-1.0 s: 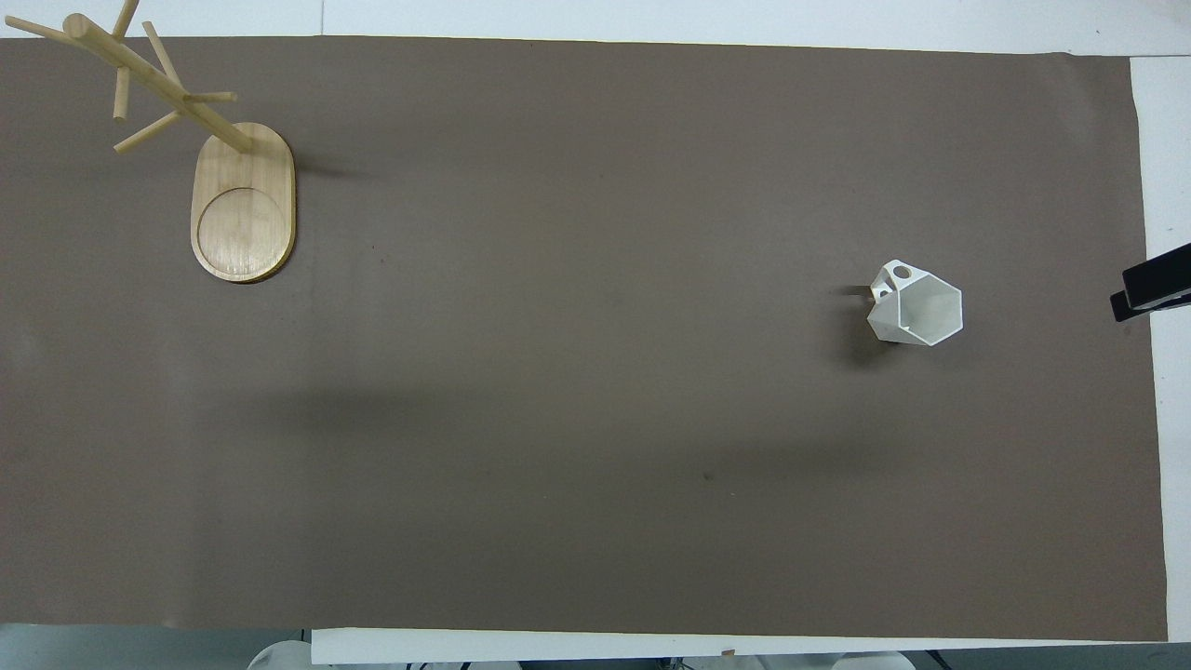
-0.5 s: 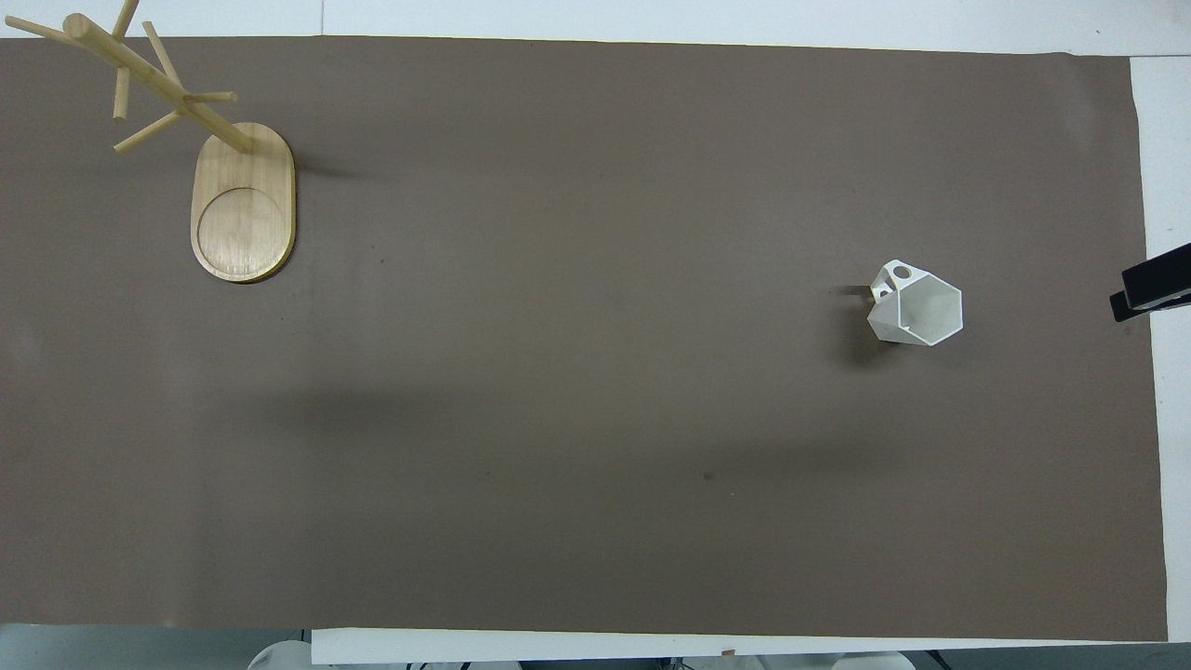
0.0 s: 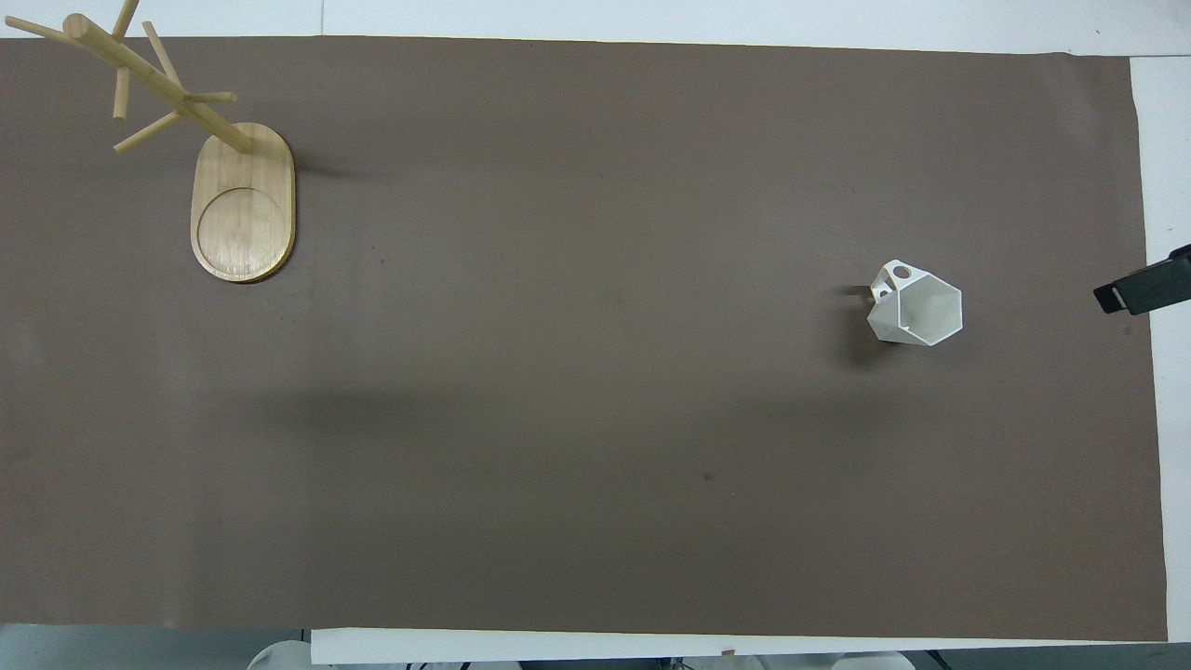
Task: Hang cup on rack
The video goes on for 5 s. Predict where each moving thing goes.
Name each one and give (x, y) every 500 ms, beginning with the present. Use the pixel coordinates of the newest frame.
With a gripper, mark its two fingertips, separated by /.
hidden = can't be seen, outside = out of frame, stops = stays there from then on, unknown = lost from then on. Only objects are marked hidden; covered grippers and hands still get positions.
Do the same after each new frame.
white hexagonal cup: (916, 303) (916, 303) (916, 303) (916, 303) (900, 298) (897, 299) (895, 309) (888, 309) (787, 245) (573, 234) (478, 244)
right gripper: (1122, 294)/(1098, 300) (1127, 239)/(1100, 303) (1035, 256)/(1050, 332) (937, 264)/(951, 339) (896, 259)/(913, 335) (883, 269)/(900, 345) (875, 285)/(890, 363) (868, 291)/(878, 351) (773, 230)/(772, 291) (569, 225)/(558, 282) (484, 234)/(465, 290)
left gripper: outside outside outside outside outside outside outside outside (17, 216)/(8, 227) (325, 196)/(314, 219) (500, 196)/(482, 218)

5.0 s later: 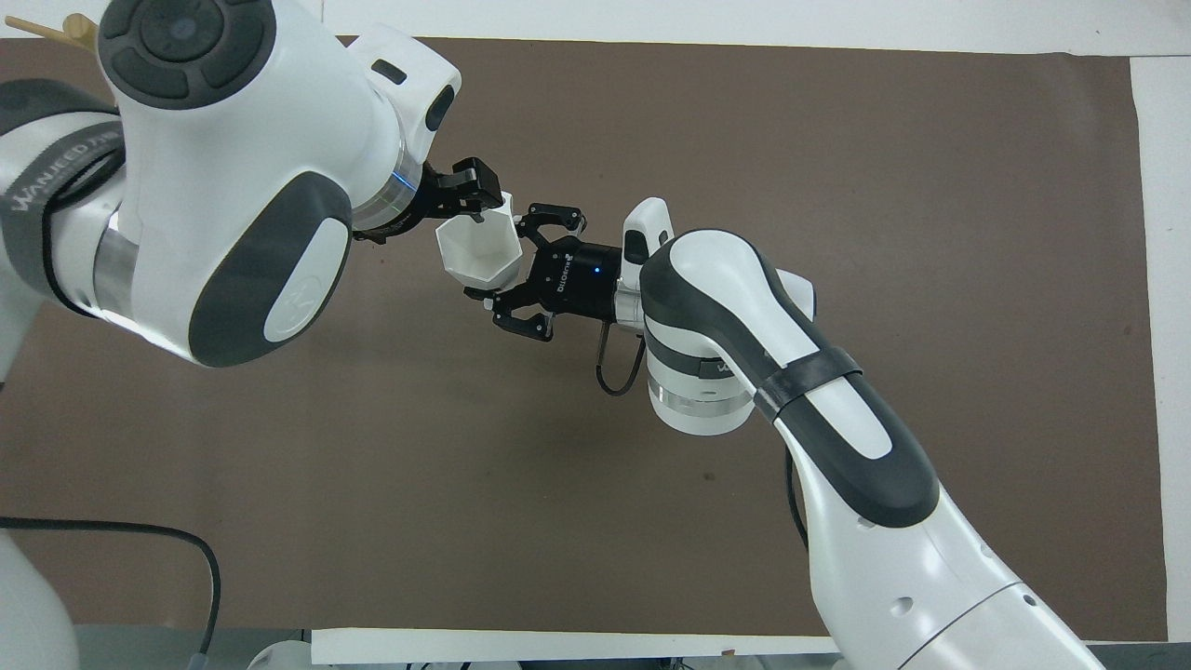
white hexagonal cup: (478, 244) (483, 237) (484, 236) (466, 208) (403, 150) (356, 149) (282, 147) (274, 125) (254, 126) (238, 133) (234, 130)
right gripper: (484, 234)/(465, 290) (487, 229)/(467, 284) (488, 229)/(465, 283) (529, 191)/(502, 275) (670, 165)/(659, 252) (912, 197)/(915, 281) (1035, 203)/(1017, 281) (1092, 265)/(1070, 283) (1119, 261)/(1102, 286) (1120, 274)/(1105, 301) (1118, 278)/(1105, 306)
left gripper: (501, 195)/(482, 218) (495, 211)/(477, 231) (497, 216)/(485, 227) (475, 187)/(464, 201) (393, 139)/(386, 153) (334, 170)/(342, 180) (262, 175)/(271, 184) (254, 150)/(263, 159) (234, 151)/(243, 160) (207, 150)/(196, 176) (137, 162)/(109, 184)

